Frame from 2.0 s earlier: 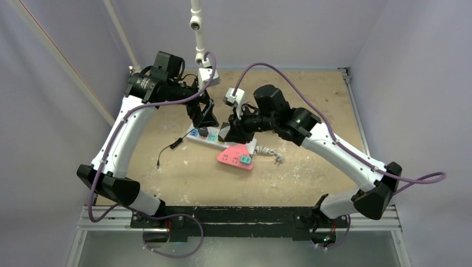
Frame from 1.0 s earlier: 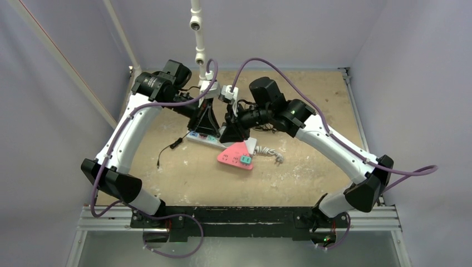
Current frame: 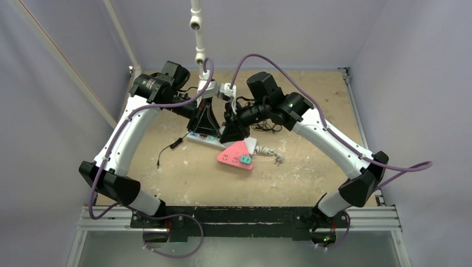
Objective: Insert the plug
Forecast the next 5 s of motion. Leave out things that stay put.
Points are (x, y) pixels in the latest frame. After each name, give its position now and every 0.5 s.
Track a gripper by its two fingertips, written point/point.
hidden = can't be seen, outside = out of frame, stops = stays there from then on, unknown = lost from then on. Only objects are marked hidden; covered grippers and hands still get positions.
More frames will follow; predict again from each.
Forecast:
white plug adapter: (225, 131) (227, 126) (229, 121) (229, 118) (229, 117) (228, 116) (228, 115) (228, 118) (228, 124) (228, 134) (228, 141)
robot's left gripper: (222, 135)/(221, 136) (225, 128)/(224, 129) (225, 120)/(225, 121) (225, 117)/(225, 118) (224, 116)/(224, 117) (224, 113)/(224, 115) (224, 113)/(224, 114) (223, 113)/(223, 115) (219, 109)/(223, 125) (199, 114)/(209, 124) (200, 123)/(204, 126)
robot's right gripper: (219, 140)/(220, 138) (223, 140)/(226, 130) (220, 128)/(221, 126) (221, 134)/(224, 126) (222, 130)/(224, 126) (224, 123)/(226, 120) (221, 124)/(223, 119) (219, 124)/(220, 122) (222, 131)/(222, 129) (228, 144)/(229, 142) (227, 150)/(228, 148)

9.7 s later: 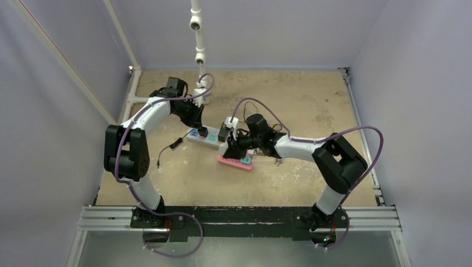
white plug adapter: (224, 149) (224, 149) (225, 150) (225, 150) (225, 150) (226, 149) (228, 145) (229, 142) stops
white power strip with black adapters: (221, 139) (221, 139) (221, 139) (221, 139) (221, 138) (222, 136) (224, 134) (225, 134) (226, 134) stops
pink triangular power strip: (236, 156) (236, 156) (237, 156) (237, 156) (238, 157) (240, 153) stops
robot's left gripper: (202, 127)/(202, 128) (202, 127)/(202, 128) (202, 127)/(203, 128) (202, 127)/(203, 127) (202, 128)/(202, 128) (204, 121)/(206, 123) (209, 124)/(211, 126) (211, 127)/(213, 129) (218, 122)/(220, 124) (224, 120)/(229, 126) (224, 121)/(227, 123)
robot's right gripper: (224, 155)/(225, 153) (225, 156)/(225, 154) (225, 156)/(226, 154) (225, 156)/(226, 154) (225, 158)/(226, 156) (226, 157)/(230, 150) (228, 149)/(233, 141) (231, 144)/(233, 142) stops

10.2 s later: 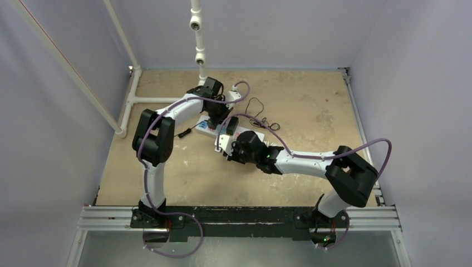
white plug adapter: hidden hidden (229, 142) (232, 139) (235, 136) (236, 130) (234, 130) (244, 134) (262, 144) (277, 170) (273, 175)
robot's left gripper: (224, 125)/(224, 125) (224, 125)/(224, 125) (224, 125)/(224, 125) (224, 125)/(224, 125) (217, 129)/(220, 134) (219, 113)/(225, 124) (228, 126)/(225, 141) (226, 122)/(227, 137) (213, 118)/(221, 134) (184, 112)/(199, 123) (172, 122)/(190, 131)
robot's right gripper: (231, 152)/(232, 150) (231, 149)/(232, 147) (231, 141)/(232, 138) (236, 145)/(237, 143) (236, 140)/(237, 139) (238, 138)/(238, 138) (235, 135)/(236, 134) (240, 136)/(241, 136) (260, 148)/(263, 148) (273, 167)/(279, 169) (271, 145)/(290, 152)

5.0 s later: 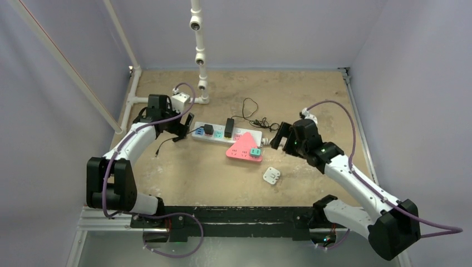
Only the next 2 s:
robot's left gripper: (172, 123)/(189, 131) (163, 128)/(181, 132) (164, 127)/(182, 130) (167, 130)/(185, 133) (167, 125)/(185, 128)
robot's right gripper: (272, 142)/(290, 149) (310, 120)/(329, 130) (312, 118)/(331, 126) (305, 117)/(325, 122) (307, 116)/(326, 120)

